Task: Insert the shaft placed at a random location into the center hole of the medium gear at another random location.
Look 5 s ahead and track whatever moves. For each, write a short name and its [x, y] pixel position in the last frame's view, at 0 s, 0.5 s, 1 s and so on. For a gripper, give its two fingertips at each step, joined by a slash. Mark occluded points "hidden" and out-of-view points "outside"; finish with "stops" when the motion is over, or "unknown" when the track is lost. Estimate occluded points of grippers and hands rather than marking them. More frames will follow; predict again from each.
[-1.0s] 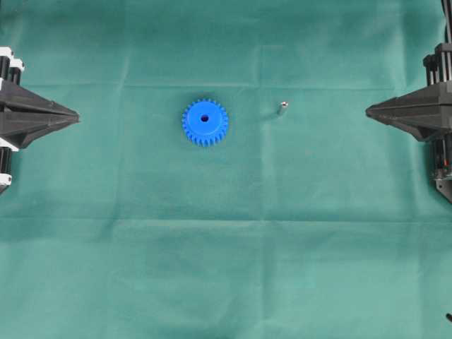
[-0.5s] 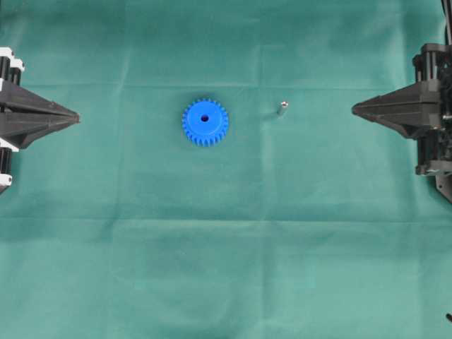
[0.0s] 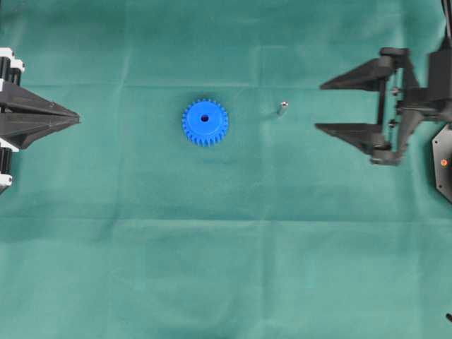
small metal shaft: [283, 108] [283, 108] [283, 108] [283, 108] [284, 103] [284, 98] [285, 96] [260, 98] [223, 105] [206, 109] [203, 111]
robot's right gripper: [310, 129]/[315, 80] [286, 123]/[294, 83] [275, 125]/[283, 88] [274, 115]/[279, 94] [276, 107]/[277, 101] [278, 97]/[279, 91] [280, 94]/[282, 88] [256, 97]/[257, 90] [213, 105]/[214, 98] [191, 107]/[192, 100] [192, 110]/[193, 103]

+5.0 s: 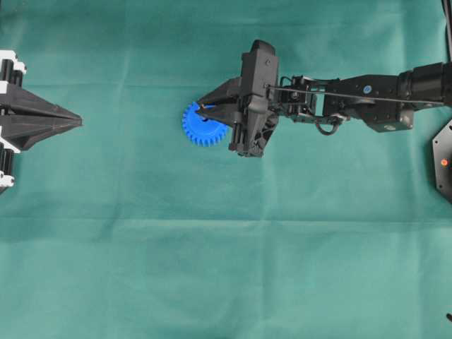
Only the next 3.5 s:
robot's right gripper: [192, 110]/[193, 103] [192, 112]/[193, 106] [190, 106]/[191, 99] [193, 107]/[194, 100] [195, 111]/[195, 105] [196, 116]/[197, 110] stops

